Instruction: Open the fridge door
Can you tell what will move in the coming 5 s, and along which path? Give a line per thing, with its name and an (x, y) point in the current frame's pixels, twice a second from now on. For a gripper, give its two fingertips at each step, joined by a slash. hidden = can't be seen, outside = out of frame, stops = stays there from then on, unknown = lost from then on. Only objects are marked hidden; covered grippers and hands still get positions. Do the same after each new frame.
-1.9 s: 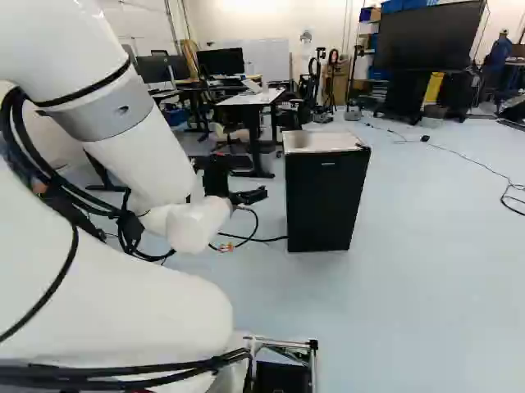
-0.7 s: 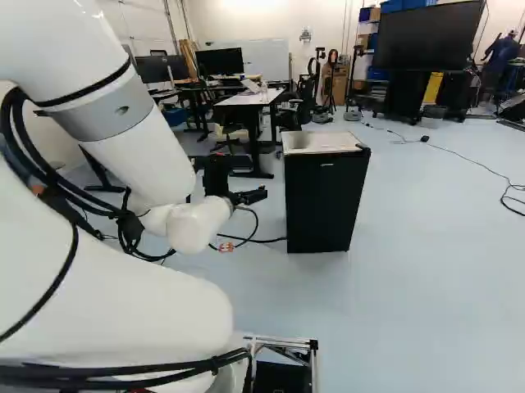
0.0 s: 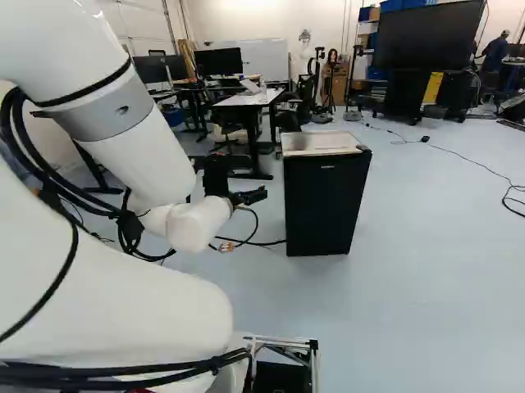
black mini fridge door: (324, 202) (325, 205) (325, 210) (323, 213) (317, 216) stops
black power cord: (242, 242) (240, 246) (238, 251) (234, 255) (227, 259) stops
robot's right gripper: (226, 188)/(262, 188) (226, 188)/(262, 188) (226, 188)/(262, 188) (226, 188)/(262, 188) (226, 188)/(262, 188) (226, 188)/(262, 188) (226, 187)/(262, 187) (225, 183)/(260, 185) (220, 179)/(254, 182) (220, 177)/(252, 180) (227, 175)/(258, 180)

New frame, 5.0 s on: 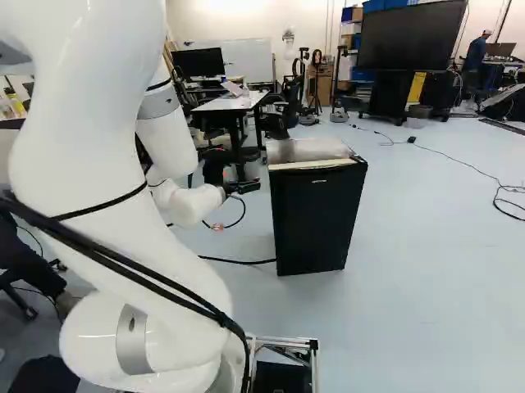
robot's right gripper: (227, 175)/(258, 180) (235, 174)/(265, 180) (243, 174)/(272, 181) (250, 176)/(278, 183) (254, 181)/(280, 188) (254, 180)/(281, 188) (257, 178)/(282, 186) (259, 178)/(284, 187) (259, 178)/(283, 187) (263, 176)/(286, 187) (264, 175)/(286, 187)

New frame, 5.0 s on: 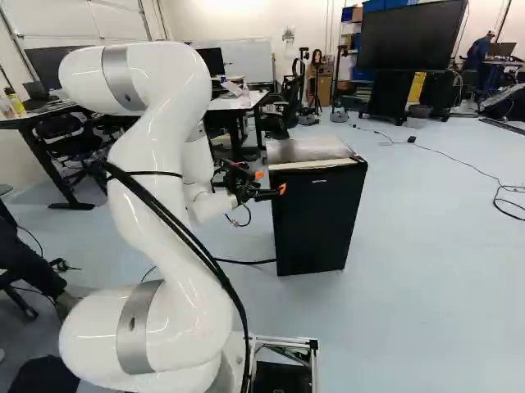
black mini fridge door: (315, 217) (315, 217) (316, 221) (318, 226) (322, 230) (327, 233) (332, 236) stops
black power cord: (225, 260) (225, 260) (226, 261) (229, 262) (233, 264) (239, 272) (245, 283) (248, 287) (250, 290) stops
robot's right gripper: (264, 175)/(286, 187) (267, 174)/(289, 185) (274, 177)/(296, 190) (277, 186)/(300, 199) (286, 195)/(308, 212) (303, 202)/(325, 223) (319, 212)/(339, 239) (319, 215)/(338, 243) (317, 214)/(337, 243) stops

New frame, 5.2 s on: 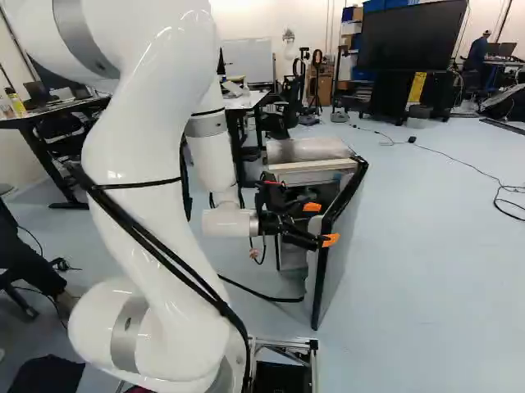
black mini fridge door: (335, 238) (338, 241) (350, 245) (362, 250) (374, 251) (386, 251) (392, 250) stops
black power cord: (252, 291) (255, 290) (263, 299) (271, 309) (280, 314) (288, 318) (294, 322) stops
robot's right gripper: (321, 210)/(339, 239) (338, 212)/(353, 244) (355, 210)/(367, 243) (375, 212)/(384, 248) (399, 219)/(403, 258) (421, 222)/(423, 263) (444, 225)/(443, 267) (434, 226)/(436, 269) (409, 223)/(420, 264) (382, 219)/(400, 255) (355, 212)/(380, 242)

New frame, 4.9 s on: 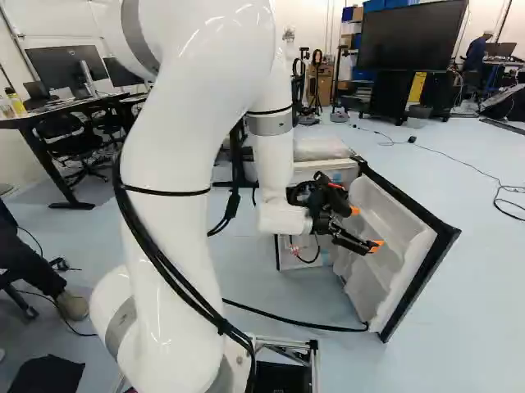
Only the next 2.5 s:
robot's right gripper: (360, 214)/(384, 245) (341, 210)/(368, 236) (335, 206)/(362, 231) (317, 197)/(346, 218) (287, 187)/(318, 201) (255, 184)/(289, 191)

